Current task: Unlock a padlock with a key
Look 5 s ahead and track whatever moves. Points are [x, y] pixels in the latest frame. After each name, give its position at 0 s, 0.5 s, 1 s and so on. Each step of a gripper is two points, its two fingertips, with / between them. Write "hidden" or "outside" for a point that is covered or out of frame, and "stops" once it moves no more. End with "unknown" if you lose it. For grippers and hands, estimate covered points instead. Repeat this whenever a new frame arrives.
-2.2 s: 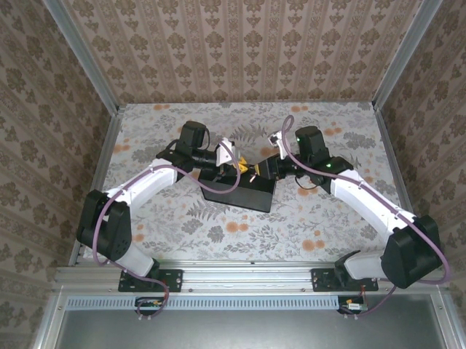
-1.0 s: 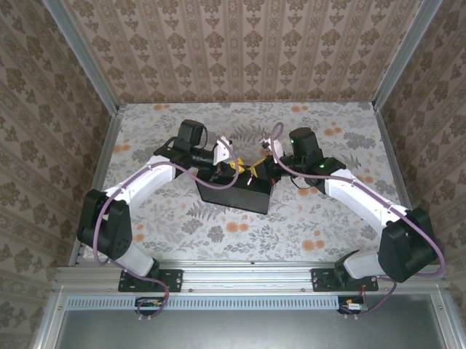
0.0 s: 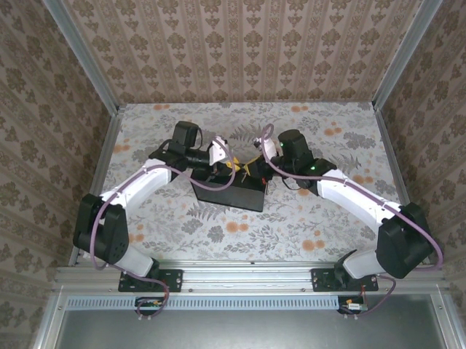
black tin box with Starry Night lid: [229, 188] [226, 187] [226, 186] [227, 191] [225, 191] [224, 191] [228, 196] [233, 204] stops
small black padlock: [237, 167] [233, 168] [232, 171] [233, 176] [231, 175] [231, 175] [233, 181] [237, 188] stops
silver keys on a ring: [245, 174] [242, 174] [241, 177] [242, 182] [240, 182] [239, 183] [243, 187] [248, 191] [250, 195] hidden hidden
robot's left gripper: [241, 165]/[241, 166] [238, 166]/[238, 167] [236, 169]/[236, 170] [238, 174]/[238, 175] [238, 174]/[238, 176] [239, 172]/[239, 174] [250, 163]/[248, 177] [233, 146]/[238, 157] [213, 152]/[224, 158] [204, 157]/[216, 162] [201, 165]/[213, 168]
robot's right gripper: [245, 165]/[245, 165] [242, 165]/[242, 165] [242, 168]/[242, 168] [242, 173]/[243, 175] [240, 174]/[241, 175] [244, 173]/[244, 173] [243, 181]/[243, 181] [250, 176]/[251, 178] [248, 166]/[255, 169] [240, 187]/[251, 181] [241, 193]/[252, 183]

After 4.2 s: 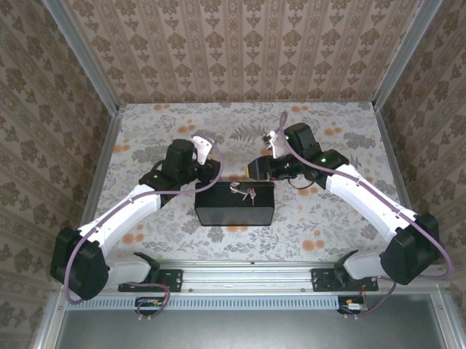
robot's left gripper: [208, 156]/[219, 161] [201, 161]/[213, 166] [201, 165]/[213, 168] [202, 164]/[214, 167] [202, 167]/[214, 170] [216, 159]/[226, 165] [228, 165]/[237, 171] [231, 166]/[239, 173] [227, 165]/[236, 172] [229, 168]/[238, 175] [232, 175]/[240, 184]
robot's right gripper: [247, 171]/[256, 171] [241, 192]/[252, 183] [239, 194]/[250, 183] [243, 191]/[250, 182] [248, 192]/[256, 177] [248, 190]/[255, 177] [246, 189]/[253, 177] stops

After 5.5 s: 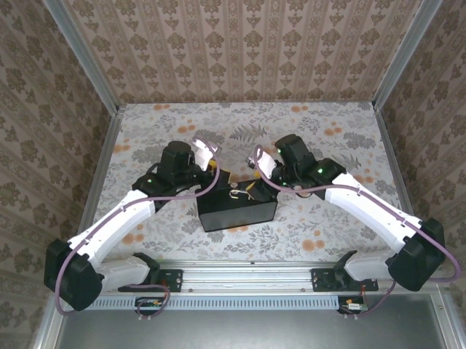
black tin box with Starry Night lid: [237, 205] [237, 206] [235, 206] [235, 206] [236, 205] [238, 204] [239, 203] [242, 203] [248, 202] [255, 201] [258, 201]
small black padlock: [241, 193] [241, 194] [239, 196] [238, 194] [240, 194] [242, 194] [244, 193] [247, 193] [253, 190] [261, 189] [264, 190]
silver keys on a ring: [252, 196] [253, 198] [253, 200] hidden hidden hidden [261, 200] [264, 202] hidden hidden hidden
robot's left gripper: [219, 164]/[230, 171] [203, 172]/[216, 177] [201, 176]/[214, 180] [203, 173]/[216, 176] [209, 168]/[222, 172] [212, 165]/[224, 169] [210, 165]/[222, 170] [209, 165]/[222, 169] [210, 164]/[222, 168] [219, 163]/[231, 167] [220, 164]/[232, 168]
robot's right gripper: [249, 187]/[256, 173] [245, 186]/[249, 177] [242, 193]/[246, 182] [242, 193]/[246, 180] [247, 187]/[251, 179] [250, 192]/[255, 181] [248, 189]/[252, 183] [253, 189]/[256, 184] [258, 186]/[262, 181] [267, 180]/[271, 176] [276, 182]/[285, 175]

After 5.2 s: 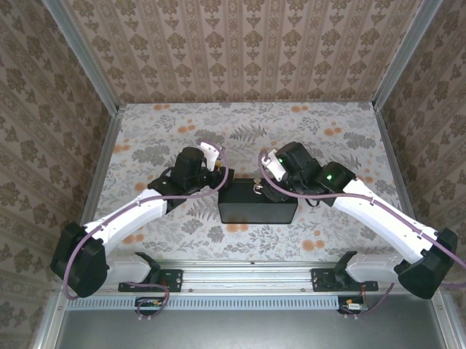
black tin box with Starry Night lid: [258, 201] [258, 202] [258, 202] [258, 202] [258, 202] [261, 199] [265, 191] [269, 179] [269, 170] [268, 163] [267, 161]
small black padlock: [264, 190] [264, 193] [264, 193] [263, 194] [264, 193] [267, 190] [273, 180] [278, 167] [279, 156] [278, 147] [290, 160]
silver keys on a ring: hidden [284, 198] [285, 199] [284, 201] [284, 201] [284, 197] [286, 187] [287, 175] [286, 170] hidden hidden
robot's left gripper: [220, 164]/[232, 169] [216, 168]/[229, 173] [216, 168]/[228, 173] [216, 168]/[228, 173] [216, 168]/[229, 173] [217, 167]/[229, 172] [219, 168]/[232, 173] [237, 170]/[248, 175] [249, 174]/[260, 180] [248, 182]/[259, 187] [233, 168]/[245, 173]
robot's right gripper: [268, 184]/[280, 173] [265, 185]/[273, 174] [267, 190]/[272, 180] [265, 193]/[271, 183] [267, 191]/[271, 184] [272, 189]/[276, 184] [280, 179]/[285, 175] [284, 166]/[291, 164] [276, 156]/[283, 156] [276, 144]/[282, 145] [306, 149]/[312, 151]

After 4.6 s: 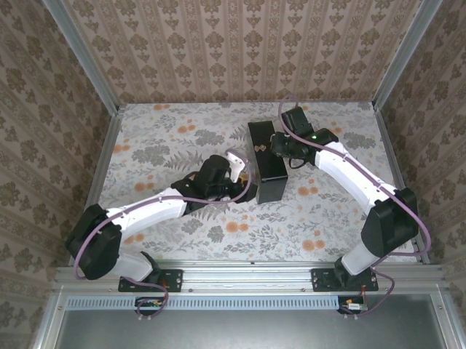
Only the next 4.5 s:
black tin box with Starry Night lid: [267, 161] [267, 161] [267, 161] [267, 161] [267, 161] [267, 161] [248, 167] [229, 172] [222, 177] [223, 179]
small black padlock: [278, 145] [293, 164] [309, 183] [312, 189] [312, 189] [312, 189] hidden hidden hidden [312, 189]
robot's left gripper: [247, 180]/[257, 186] [229, 167]/[240, 171] [213, 165]/[225, 168] [209, 164]/[221, 167] [210, 166]/[222, 168] [210, 166]/[222, 169] [209, 166]/[221, 168] [208, 166]/[220, 168] [205, 164]/[217, 167] [188, 159]/[203, 160]
robot's right gripper: [279, 143]/[285, 145] [311, 157]/[317, 159] [312, 179]/[319, 182] [304, 163]/[319, 168] [261, 154]/[287, 153] [259, 163]/[285, 158] [263, 163]/[284, 165] [234, 175]/[249, 180] [229, 179]/[245, 184] [244, 181]/[266, 181]

